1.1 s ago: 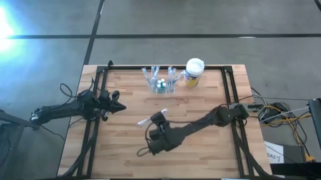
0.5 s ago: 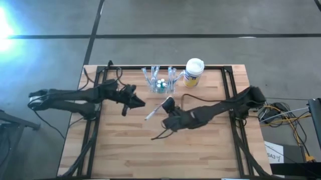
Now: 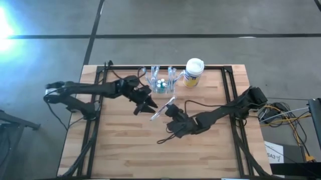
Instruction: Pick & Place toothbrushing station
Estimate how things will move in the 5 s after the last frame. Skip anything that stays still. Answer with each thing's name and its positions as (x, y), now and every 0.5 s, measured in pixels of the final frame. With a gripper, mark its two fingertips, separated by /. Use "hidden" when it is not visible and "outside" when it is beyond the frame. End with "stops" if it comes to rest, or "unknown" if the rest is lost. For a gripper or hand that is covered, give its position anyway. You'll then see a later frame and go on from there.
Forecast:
plastic-wrapped toothbrush: (163, 108) (163, 108) (162, 107) (156, 101) (143, 97) (139, 97) (142, 97) (145, 98) (147, 97) (151, 98) (160, 92)
robot's left gripper: (157, 107)/(155, 112) (162, 110)/(159, 115) (162, 113)/(162, 114) (160, 106)/(160, 107) (142, 99)/(142, 99) (139, 99)/(139, 100) (143, 100)/(143, 101) (146, 100)/(146, 100) (149, 100)/(149, 100) (149, 100)/(149, 101) (142, 101)/(140, 107)
robot's right gripper: (167, 105)/(167, 105) (167, 104)/(167, 104) (167, 104)/(167, 104) (170, 104)/(170, 104) (171, 110)/(171, 109) (162, 108)/(161, 101) (152, 102)/(152, 94) (147, 100)/(147, 92) (144, 100)/(144, 94) (145, 97)/(145, 97) (161, 92)/(161, 92)

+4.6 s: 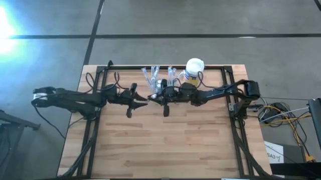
plastic-wrapped toothbrush: (152, 98) (163, 91) (171, 85) (170, 83) stops
robot's left gripper: (148, 100)/(148, 103) (139, 101)/(138, 107) (129, 106)/(129, 107) (128, 107)/(128, 108) (128, 107)/(128, 108) (128, 107)/(128, 107) (124, 94)/(124, 94) (121, 94)/(121, 94) (123, 97)/(123, 97) (126, 98)/(126, 98) (126, 98)/(126, 99)
robot's right gripper: (148, 97)/(148, 97) (164, 91)/(164, 91) (170, 80)/(170, 80) (167, 79)/(167, 79) (168, 82)/(169, 81) (169, 79)/(172, 75) (179, 92)/(179, 89) (194, 96)/(194, 96) (199, 96)/(199, 96) stops

